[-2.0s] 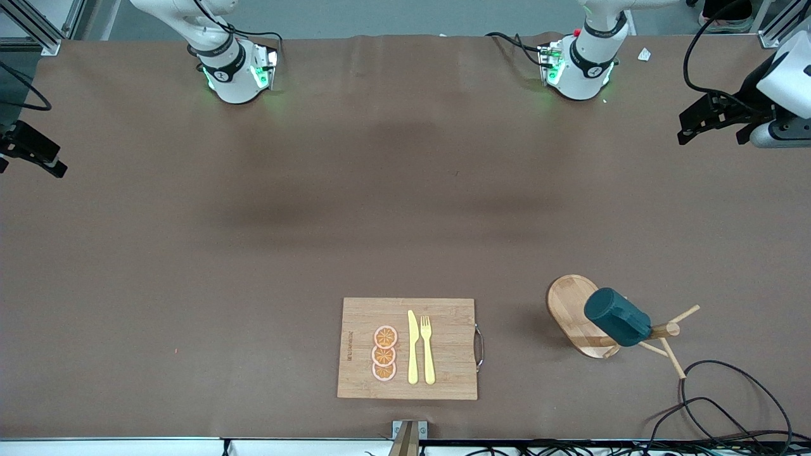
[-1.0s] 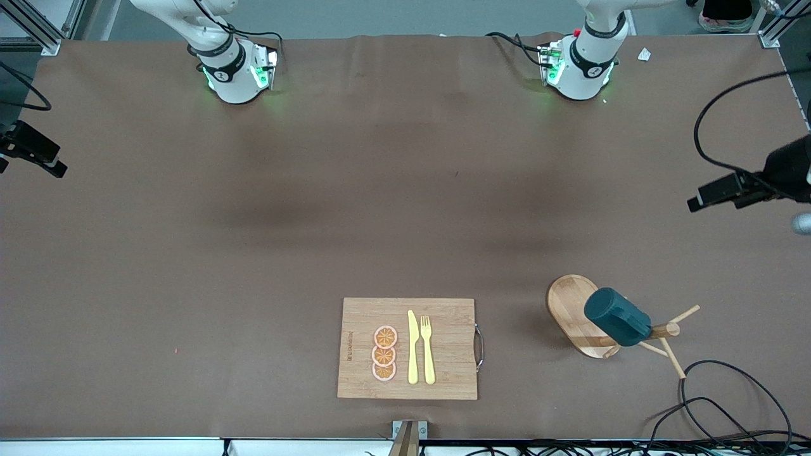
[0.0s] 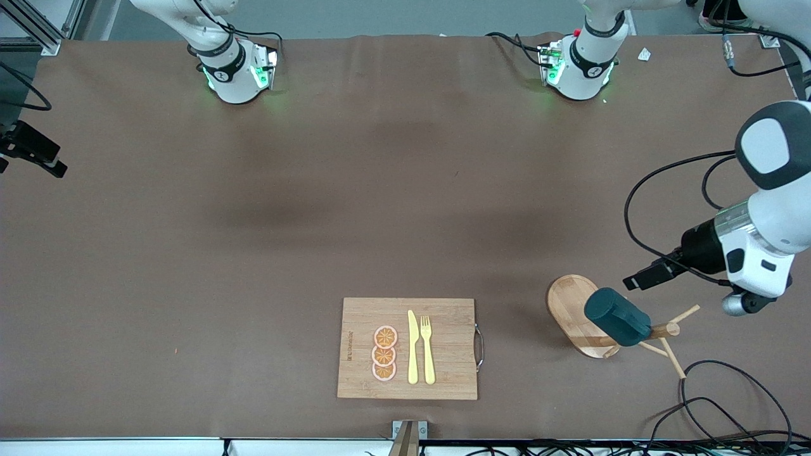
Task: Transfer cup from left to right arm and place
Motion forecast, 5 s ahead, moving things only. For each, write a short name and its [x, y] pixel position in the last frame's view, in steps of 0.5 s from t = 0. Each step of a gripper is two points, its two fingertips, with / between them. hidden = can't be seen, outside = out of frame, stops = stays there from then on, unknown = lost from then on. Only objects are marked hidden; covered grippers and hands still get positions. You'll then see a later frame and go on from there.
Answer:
robot's left gripper: [627, 285]/[655, 267] [615, 300]/[641, 279] [611, 311]/[636, 289] [618, 324]/[641, 302] [622, 330]/[639, 304] [629, 334]/[640, 304] [621, 335]/[630, 304] [615, 335]/[624, 304] [613, 335]/[620, 304] [614, 335]/[620, 307] [617, 327]/[624, 299]

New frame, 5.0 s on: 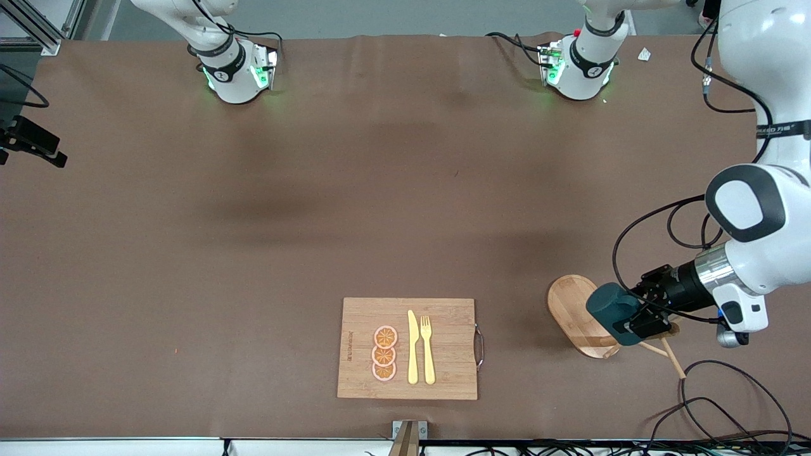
dark teal cup: [618, 313] [588, 291] [530, 274] [472, 258] [432, 247] [412, 239] [390, 232] [380, 229] stops
robot's left gripper: [617, 328]/[624, 300] [577, 303]/[593, 276] [497, 276]/[523, 253] [439, 257]/[467, 238] [418, 251]/[445, 234] [399, 243]/[427, 231] [373, 231]/[402, 226] [365, 230]/[395, 229] [357, 196]/[389, 194] [355, 139]/[387, 129] [377, 132]/[413, 113]
robot's right gripper: [7, 160]/[63, 163] [7, 160]/[63, 163] [7, 160]/[63, 163] [8, 160]/[63, 163] [8, 160]/[63, 163] [7, 160]/[62, 163] [6, 160]/[61, 163] [6, 160]/[61, 163] [6, 160]/[61, 163] [27, 170]/[80, 173] [117, 197]/[164, 203]

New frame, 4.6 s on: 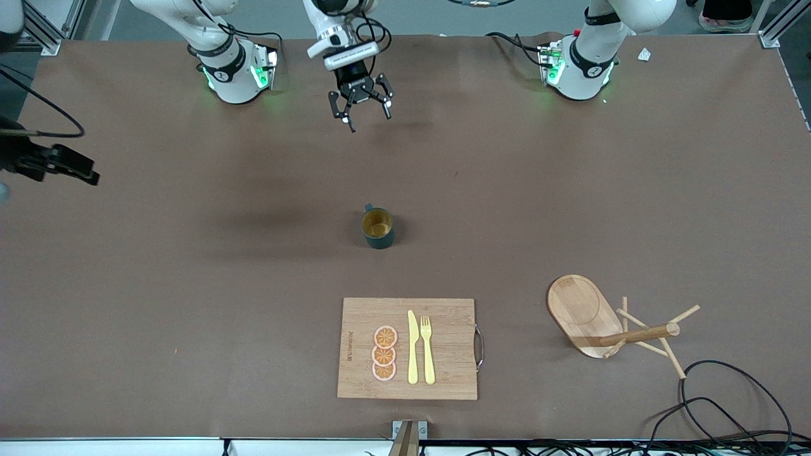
dark teal cup: [378, 228] [378, 228] [378, 228] [378, 228] [378, 228] [378, 228] [378, 229] [324, 256] [232, 280] [201, 283] [186, 282]
robot's left gripper: [357, 131]/[389, 119] [394, 137]/[432, 115] [488, 173]/[534, 147] [610, 219]/[666, 200] [675, 230]/[727, 212] [721, 204]/[778, 197] [719, 161]/[776, 158] [706, 141]/[763, 139] [703, 139]/[761, 137] [685, 133]/[743, 134] [686, 133]/[743, 134]
robot's right gripper: [46, 177]/[97, 181] [142, 204]/[187, 211] [232, 216]/[273, 225] [311, 209]/[348, 214] [340, 220]/[375, 224] [352, 221]/[376, 224] [363, 225]/[366, 226] [314, 251]/[316, 251] [207, 285]/[209, 284] [159, 288]/[161, 287] [162, 287]/[164, 287]

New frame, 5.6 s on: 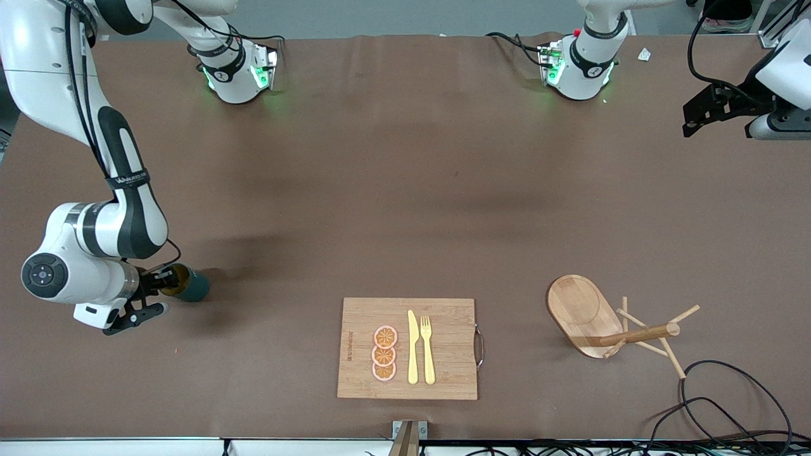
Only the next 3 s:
robot's right gripper: [154, 291]/[173, 283] [119, 310]/[159, 294] [86, 277]/[135, 274] [42, 222]/[98, 223] [21, 183]/[79, 185] [20, 163]/[77, 167] [20, 160]/[77, 164]

